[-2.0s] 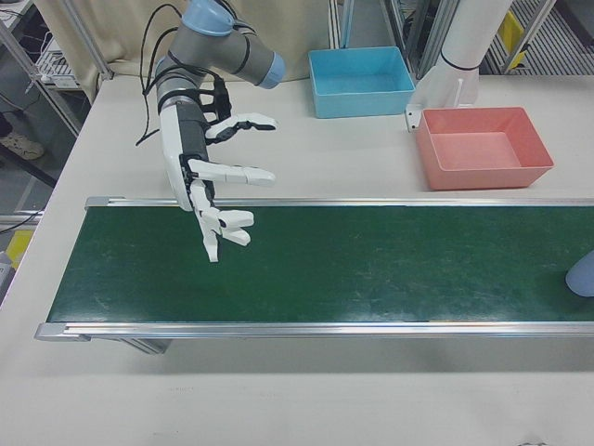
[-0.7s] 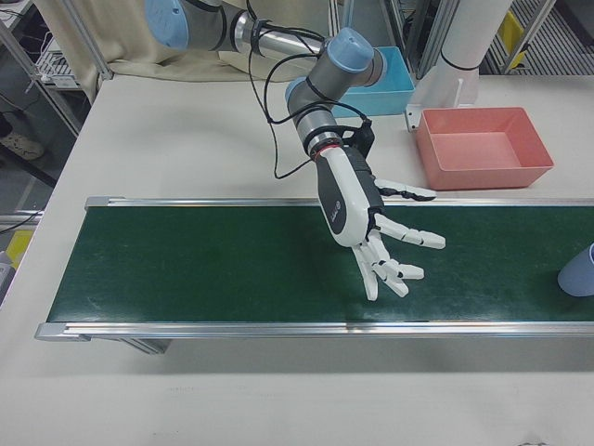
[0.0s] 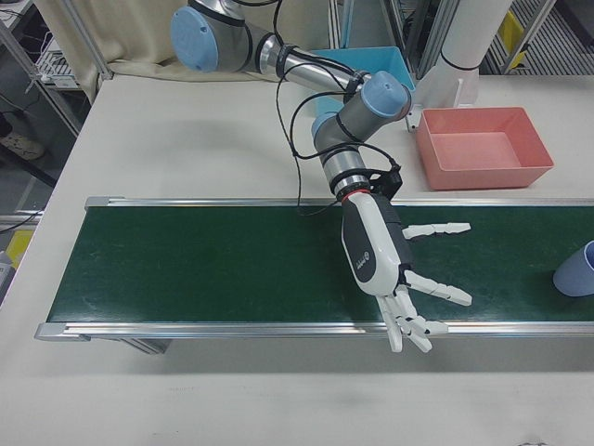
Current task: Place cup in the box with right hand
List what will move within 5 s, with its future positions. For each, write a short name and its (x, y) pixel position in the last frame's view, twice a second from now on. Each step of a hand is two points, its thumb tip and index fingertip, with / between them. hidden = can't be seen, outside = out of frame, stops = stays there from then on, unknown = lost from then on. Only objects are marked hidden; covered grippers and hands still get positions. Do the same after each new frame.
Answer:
blue plastic cup: (579, 271) (578, 270) (576, 269) (575, 269) (573, 269) (572, 269) (570, 269) (568, 269) (567, 269) (564, 268) (561, 268)
white five-fingered robot hand: (470, 227)/(471, 301) (490, 229)/(494, 310) (509, 230)/(517, 317) (516, 222)/(529, 307) (521, 216)/(539, 299) (518, 216)/(536, 297) (515, 219)/(532, 298) (511, 223)/(528, 300) stops

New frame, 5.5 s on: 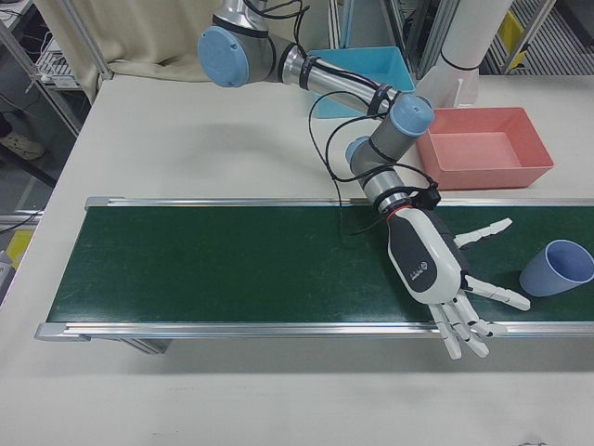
blue plastic cup: (558, 268) (555, 268) (552, 268) (549, 268) (545, 268) (542, 268) (538, 268) (534, 268) (531, 268) (528, 268) (524, 267)

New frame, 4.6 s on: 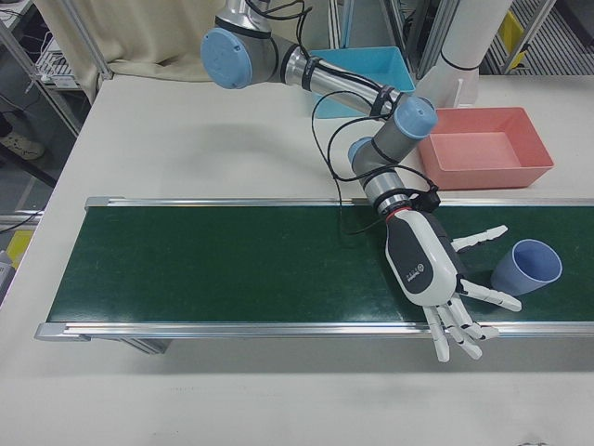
blue plastic cup: (527, 268) (524, 267) (520, 267) (516, 267) (513, 267) (510, 267) (507, 267) (504, 267) (501, 267) (497, 266) (493, 266)
white five-fingered robot hand: (507, 228)/(521, 307) (508, 227)/(522, 306) (509, 227)/(523, 305) (509, 227)/(524, 305) (509, 227)/(523, 305) (508, 227)/(522, 305) (507, 224)/(522, 305) (508, 226)/(522, 305) (509, 228)/(523, 306) (505, 232)/(522, 304) (496, 237)/(518, 298)

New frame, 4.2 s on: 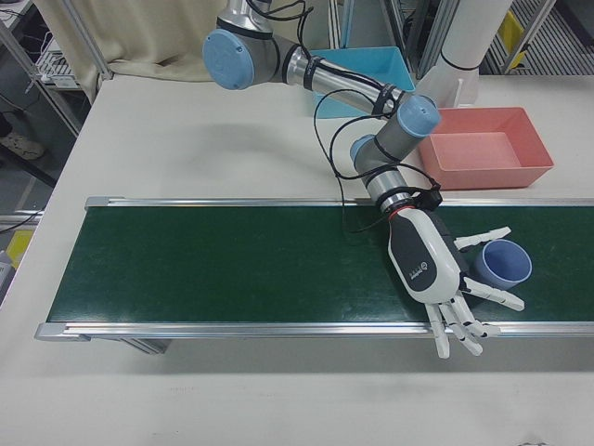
blue plastic cup: (499, 267) (495, 266) (491, 265) (489, 263) (497, 241) (521, 181) (540, 127) (521, 117) (508, 111) (512, 120) (514, 129)
white five-fingered robot hand: (510, 230)/(523, 307) (501, 234)/(520, 301) (492, 239)/(517, 295) (485, 241)/(516, 286) (494, 219)/(529, 253) (517, 166)/(553, 189) (536, 118)/(572, 132) (519, 108)/(548, 121) (507, 100)/(531, 117) (515, 99)/(534, 131) (521, 98)/(538, 144)

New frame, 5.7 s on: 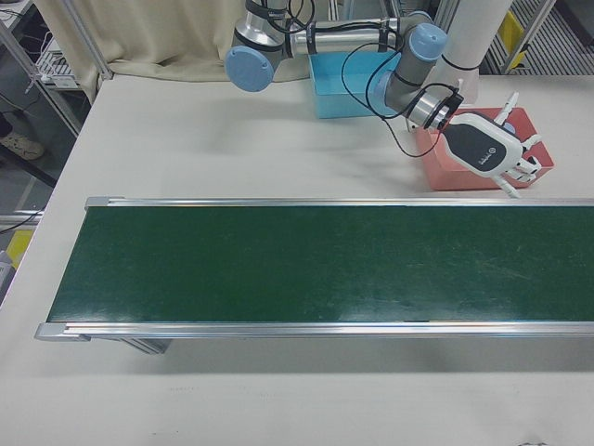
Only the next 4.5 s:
white five-fingered robot hand: (516, 94)/(540, 138) (499, 131)/(526, 155) (483, 167)/(511, 172) (374, 194)/(398, 203) (253, 220)/(270, 236) (147, 238)/(158, 260) (81, 238)/(84, 263) (48, 232)/(42, 265) (54, 226)/(20, 268) (61, 220)/(0, 271)

